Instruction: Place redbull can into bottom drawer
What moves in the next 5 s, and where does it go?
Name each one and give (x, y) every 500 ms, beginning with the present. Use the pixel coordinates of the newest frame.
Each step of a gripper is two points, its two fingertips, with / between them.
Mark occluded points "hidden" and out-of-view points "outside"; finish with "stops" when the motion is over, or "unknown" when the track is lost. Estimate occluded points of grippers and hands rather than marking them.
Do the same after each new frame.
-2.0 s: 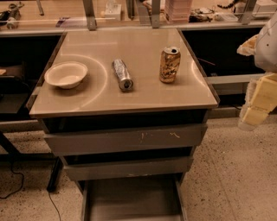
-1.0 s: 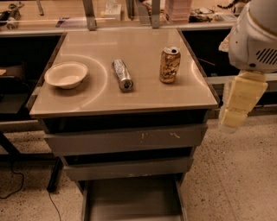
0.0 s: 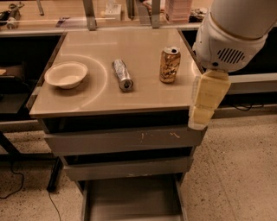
robot gripper with yellow fingers: (196, 127)/(193, 47) (179, 118)/(181, 47) (162, 109)/(169, 46) (143, 98)/(154, 44) (121, 86)/(135, 43) (118, 86)/(133, 44) (113, 82)/(130, 46) (114, 81)/(131, 47) (114, 79)/(132, 48) (109, 81)/(127, 51) (104, 84)/(122, 53)

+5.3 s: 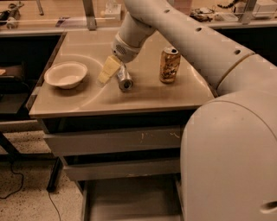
silver and blue Red Bull can: (122, 75) (122, 75) (121, 76) (120, 76) (120, 77) (120, 77) (124, 82) (128, 92) (128, 101) (131, 125) (133, 148)
robot gripper with yellow fingers: (100, 85)/(119, 55) (103, 91)/(121, 62) (104, 93)/(122, 65) (111, 87)/(120, 71) (114, 85)/(120, 74) (115, 86)/(121, 74) (119, 91)/(125, 79) (123, 102)/(129, 89) (124, 112)/(129, 98) (125, 135)/(132, 122) (126, 158)/(134, 145)

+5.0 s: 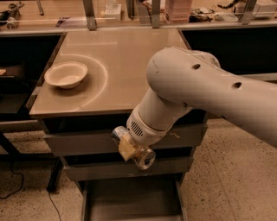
silver and blue Red Bull can: (133, 148) (136, 163) (145, 184) (148, 195) (147, 195) (150, 196) (152, 196) (153, 197) (153, 197) (151, 200) (145, 203)
robot gripper with yellow fingers: (126, 158)/(134, 145) (129, 173)/(137, 161) (136, 193)/(145, 182) (141, 202)/(148, 193) (139, 202)/(147, 193) (143, 201)/(151, 194) (145, 201)/(153, 194) (146, 202)/(153, 195) (146, 201)/(153, 195) (144, 203)/(151, 198) (139, 205)/(145, 200)

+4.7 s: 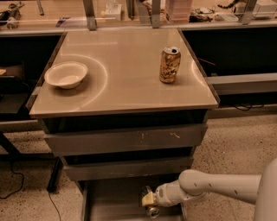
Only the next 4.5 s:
silver and blue Red Bull can: (150, 202) (143, 204) (139, 206) (138, 207) (136, 209) (135, 210) stops
robot gripper with yellow fingers: (143, 204)/(150, 199) (136, 205)/(143, 201) (133, 207)/(139, 202) (131, 208)/(138, 204) (130, 210)/(137, 205) (129, 211)/(135, 206) (128, 211)/(134, 207) (127, 211)/(134, 206) (127, 211)/(135, 205) (122, 205)/(139, 209)

